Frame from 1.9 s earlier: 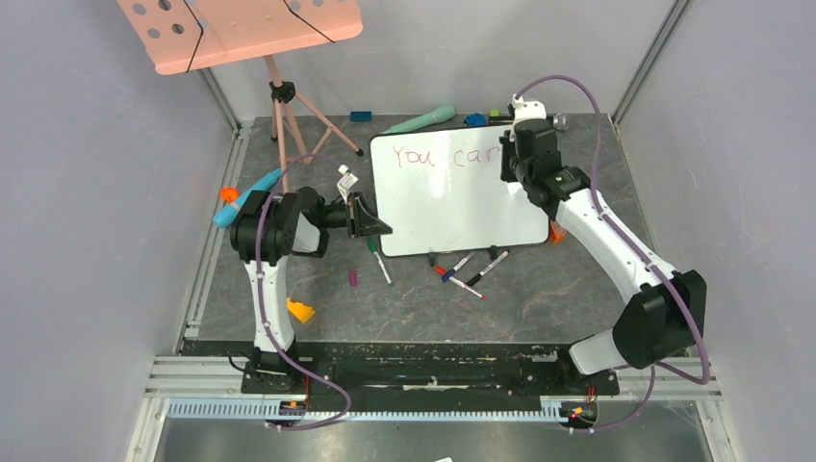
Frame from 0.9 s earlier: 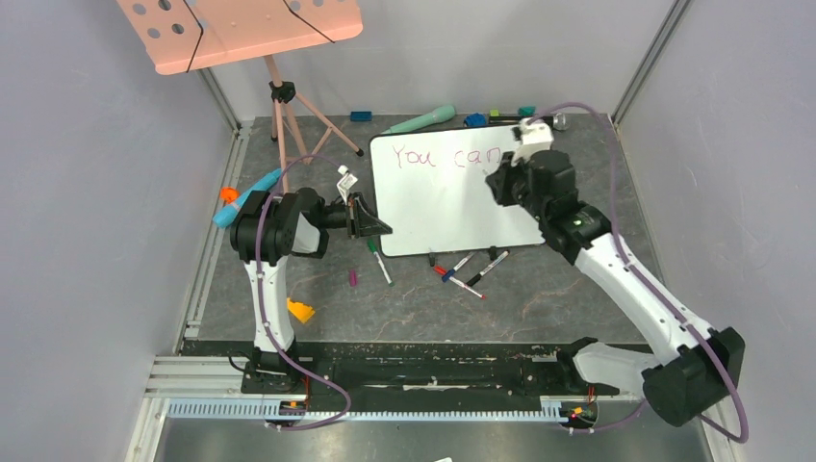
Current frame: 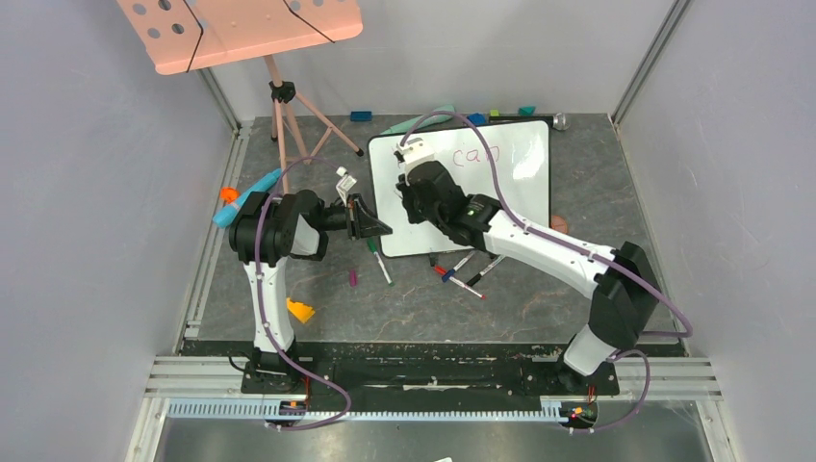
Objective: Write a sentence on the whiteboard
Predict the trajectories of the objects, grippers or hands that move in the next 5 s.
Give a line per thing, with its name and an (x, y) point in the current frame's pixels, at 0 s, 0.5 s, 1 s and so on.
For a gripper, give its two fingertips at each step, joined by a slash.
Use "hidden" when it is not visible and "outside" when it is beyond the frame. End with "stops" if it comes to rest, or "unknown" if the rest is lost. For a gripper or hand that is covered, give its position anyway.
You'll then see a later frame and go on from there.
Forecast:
robot's right gripper: (407, 200)/(410, 199) (416, 201)/(418, 200) (419, 202)/(421, 201) (423, 198)/(426, 197) (417, 199)/(419, 198) (421, 207)/(423, 206) (425, 188)/(427, 187) (425, 184)/(427, 183) (426, 199)/(428, 198) (431, 207)/(433, 206) (437, 198)/(440, 197)

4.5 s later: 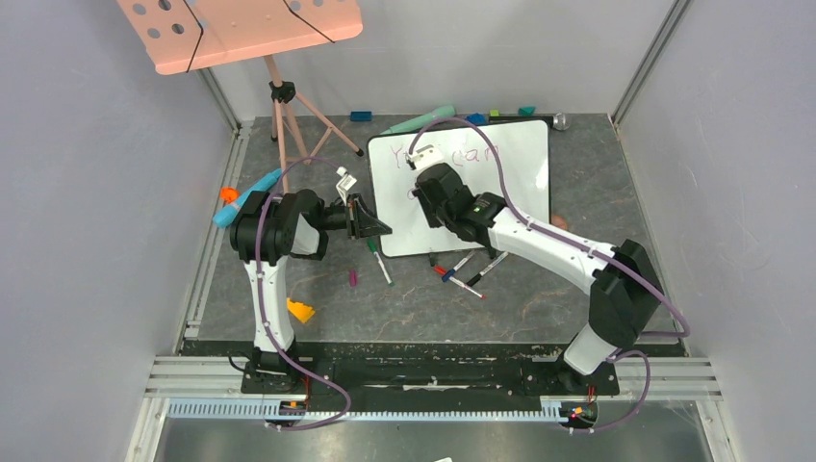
robot's right gripper: (432, 206)/(434, 205) (437, 198)/(439, 197) (434, 194)/(436, 193) (435, 203)/(437, 202) (439, 202)/(441, 201) (434, 191)/(436, 190) (449, 185)/(451, 184) (466, 186)/(468, 185) (462, 195)/(465, 195) (467, 196)/(469, 195) (470, 195)/(472, 194)

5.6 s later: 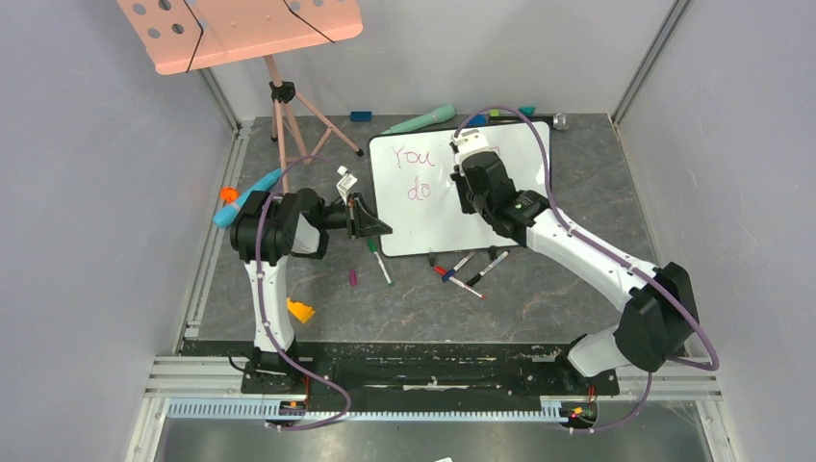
robot's right gripper: (465, 190)/(468, 189) (468, 187)/(470, 186) (471, 199)/(473, 198) (475, 205)/(477, 205) (475, 190)/(477, 189) (475, 187)/(477, 187) (479, 205)/(481, 204) (477, 200)/(479, 199) (478, 195)/(480, 194) (483, 193)/(485, 192) (484, 206)/(487, 205)

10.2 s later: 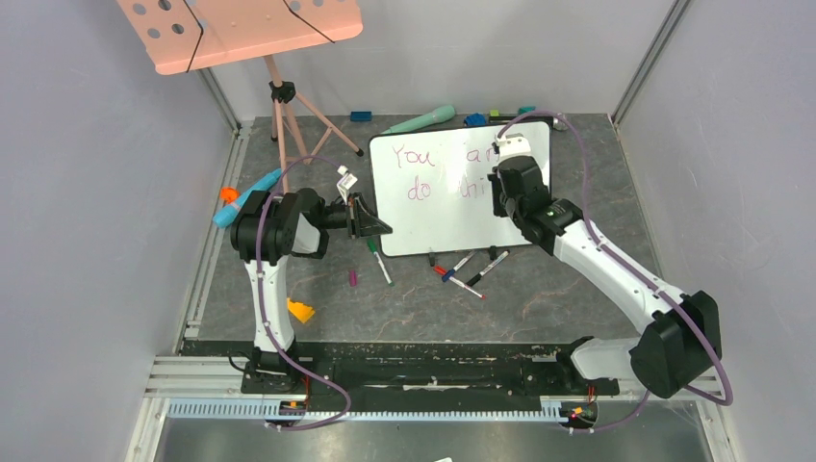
robot's right gripper: (500, 194)/(502, 194) (499, 191)/(501, 191) (498, 191)/(500, 190) (492, 192)/(494, 192) (501, 199)/(503, 198) (494, 205)/(496, 204) (506, 201)/(509, 200) (509, 207)/(511, 206) (519, 199)/(522, 199) (519, 207)/(521, 207) (518, 207)/(521, 207)

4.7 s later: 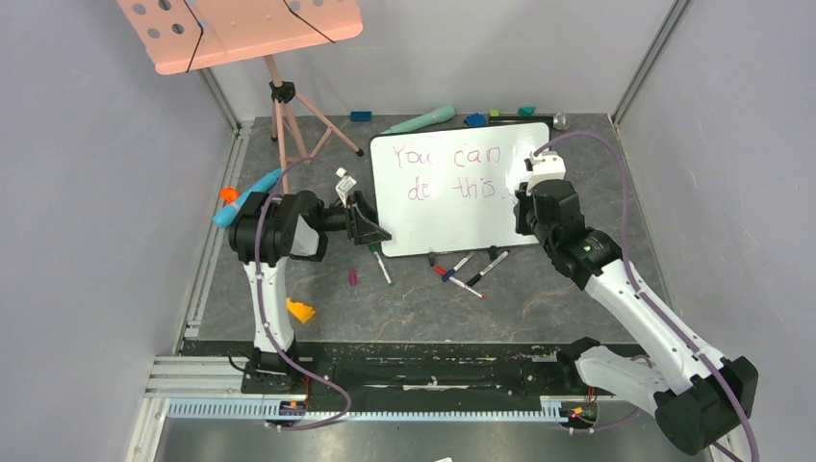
white marker with magenta tip: (520, 197) (521, 197) (522, 198) (523, 202) (523, 207) (517, 202) (513, 209) (510, 212) (494, 226) (472, 244) (449, 264)
magenta marker cap: (353, 277) (353, 277) (353, 277) hidden (353, 277) (353, 277) hidden hidden hidden (375, 282) (400, 286)
robot's left gripper: (392, 225)/(392, 235) (379, 229)/(383, 242) (373, 237)/(381, 258) (378, 244)/(384, 272) (365, 239)/(380, 269) (325, 239)/(344, 234) (333, 281)/(352, 276) (336, 279)/(354, 276) (352, 275)/(353, 275) (378, 274)/(378, 274) (402, 287)/(402, 287)
robot's right gripper: (519, 207)/(521, 207) (518, 207)/(520, 207) (518, 206)/(520, 206) (519, 207)/(521, 207) (520, 206)/(522, 206) (517, 204)/(519, 204) (512, 211)/(515, 211) (509, 213)/(511, 212) (504, 219)/(506, 219) (473, 248)/(474, 247) (449, 262)/(451, 261)

